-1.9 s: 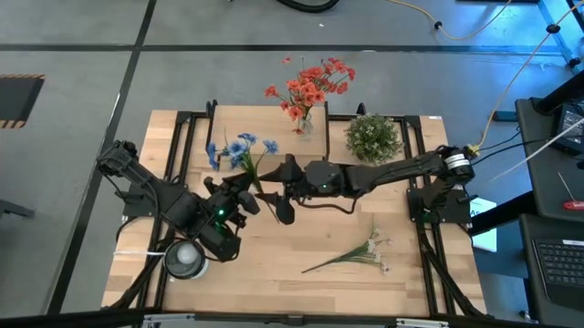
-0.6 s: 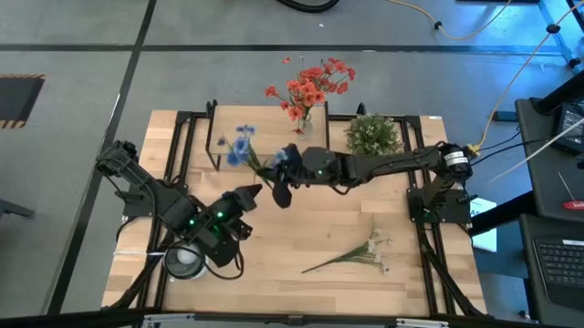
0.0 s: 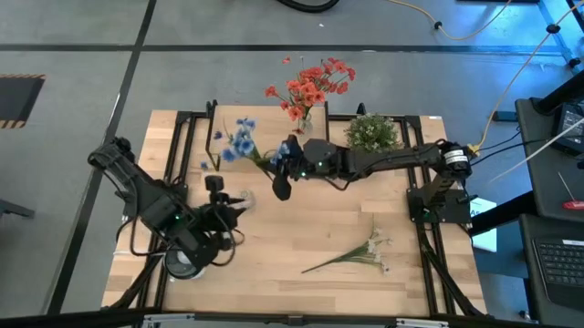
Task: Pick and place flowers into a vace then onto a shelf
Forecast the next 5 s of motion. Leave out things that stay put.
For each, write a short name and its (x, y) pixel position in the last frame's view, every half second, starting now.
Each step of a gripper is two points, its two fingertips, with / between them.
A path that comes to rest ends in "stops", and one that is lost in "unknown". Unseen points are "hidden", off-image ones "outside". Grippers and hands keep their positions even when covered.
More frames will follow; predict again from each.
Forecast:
blue flower bunch: (247, 153) (242, 164) (238, 172) (235, 171) (232, 178) (229, 179) stops
robot's left gripper: (244, 201)/(245, 208) (230, 209)/(232, 213) (231, 207)/(232, 211) (231, 207)/(232, 211) (231, 206)/(232, 210) (231, 206)/(232, 210) (231, 206)/(232, 210) (234, 205)/(235, 209) (256, 213)/(257, 218) (290, 231)/(291, 242) (301, 243)/(301, 254)
robot's right gripper: (258, 163)/(258, 163) (241, 171)/(241, 171) (235, 180)/(235, 180) (236, 175)/(236, 175) (237, 183)/(237, 182) (241, 189)/(241, 186) (246, 195)/(249, 184) (278, 212)/(280, 199) (336, 254)/(334, 239) (353, 259)/(349, 246) (359, 257)/(357, 248)

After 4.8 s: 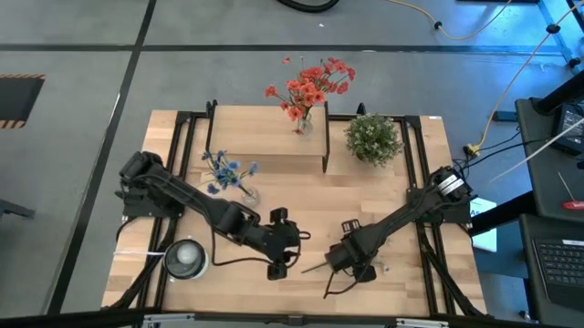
white flower bunch: (359, 255) (355, 258) (344, 256) (323, 246) (318, 248) (317, 247) (313, 249) (316, 254) (316, 251) (298, 223) (287, 208)
robot's left gripper: (299, 242)/(299, 253) (303, 239)/(303, 250) (300, 239)/(298, 249) (279, 227)/(277, 237) (277, 232)/(277, 236) (278, 240)/(278, 240) (276, 244)/(276, 245) (273, 245)/(273, 245) (285, 247)/(285, 247) (272, 221)/(272, 221) (276, 218)/(276, 219)
robot's right gripper: (357, 259)/(354, 248) (358, 257)/(358, 257) (344, 263)/(344, 263) (310, 252)/(310, 252) (309, 250)/(309, 250) (311, 247)/(311, 247) (315, 247)/(315, 243) (310, 221)/(311, 205) (321, 228)/(322, 210) (310, 243)/(310, 224) (300, 219)/(301, 200)

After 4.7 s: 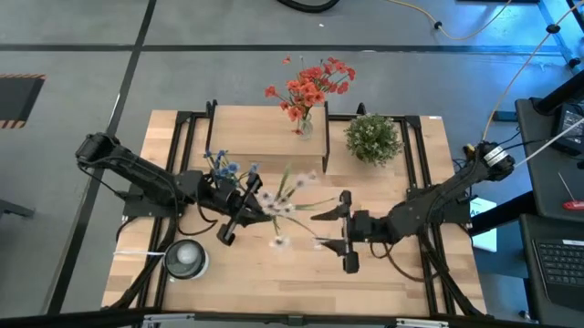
white flower bunch: (286, 208) (288, 208) (291, 208) (291, 207) (282, 201) (271, 187) (261, 183) (260, 180) (257, 183) (253, 185) (252, 185)
robot's left gripper: (272, 218)/(272, 219) (277, 217)/(276, 218) (278, 218)/(278, 219) (280, 220)/(277, 228) (268, 234)/(266, 241) (245, 249)/(245, 249) (233, 256)/(233, 256) stops
robot's right gripper: (312, 239)/(311, 219) (288, 219)/(289, 200) (275, 216)/(276, 203) (275, 210)/(275, 209) (277, 211)/(277, 211) (272, 192)/(272, 192) (261, 188)/(261, 188) (260, 179)/(260, 179) (257, 184)/(257, 184) stops

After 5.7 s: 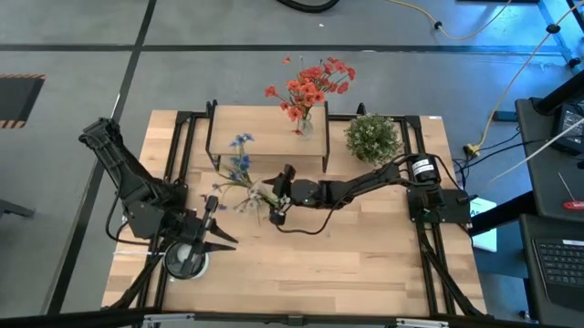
robot's left gripper: (238, 244)/(236, 249) (240, 232)/(238, 244) (235, 231)/(234, 240) (230, 223)/(230, 232) (233, 219)/(234, 228) (234, 221)/(235, 229) (234, 221)/(235, 229) (242, 212)/(244, 220) (253, 198)/(258, 209) (255, 189)/(263, 198) (257, 181)/(266, 189)
robot's right gripper: (257, 197)/(262, 183) (277, 202)/(284, 184) (307, 224)/(311, 204) (322, 231)/(323, 211) stops

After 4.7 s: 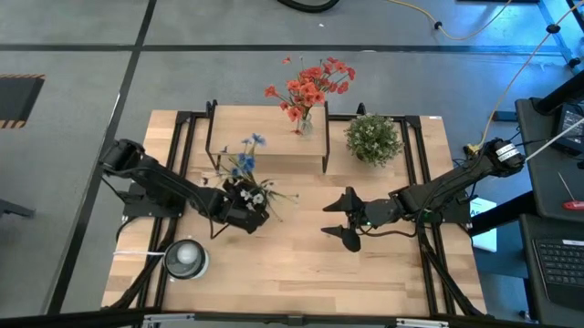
blue flower bunch: (241, 168) (243, 163) (246, 158) (240, 140) (222, 103) (218, 84) (217, 85) (222, 85) stops
white flower bunch: (257, 194) (257, 190) (257, 186) (251, 168) (236, 129) (235, 104) (235, 104) (238, 103) (239, 103) (238, 103) (234, 106)
clear glass vase: (261, 196) (262, 195) (262, 194) (258, 180) (246, 146) (239, 123) (239, 124) (243, 123) (245, 125) (244, 128) (244, 130)
robot's left gripper: (257, 188)/(266, 197) (257, 180)/(266, 187) (258, 181)/(265, 187) (260, 171)/(266, 178) (243, 128)/(250, 135) (239, 109)/(246, 115) (241, 109)/(249, 115) (242, 109)/(250, 115) (243, 111)/(251, 117) (244, 115)/(252, 121) (238, 118)/(248, 126)

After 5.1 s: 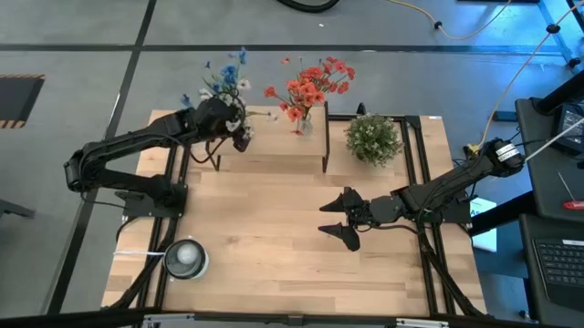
white flower bunch: (234, 107) (231, 112) (226, 117) (227, 118) stops
robot's left gripper: (240, 120)/(249, 128) (229, 124)/(239, 133) (208, 127)/(217, 135) (187, 128)/(194, 136) (196, 133)/(200, 141) (200, 141)/(203, 147) (212, 144)/(214, 149) (224, 153)/(225, 157) (226, 156)/(227, 160) stops
robot's right gripper: (318, 229)/(320, 211) (319, 229)/(320, 211) (319, 233)/(320, 215) (320, 233)/(315, 216) (344, 209)/(334, 189) (379, 197)/(367, 178) (386, 194)/(376, 174) (385, 186)/(378, 167) (372, 165)/(375, 151) stops

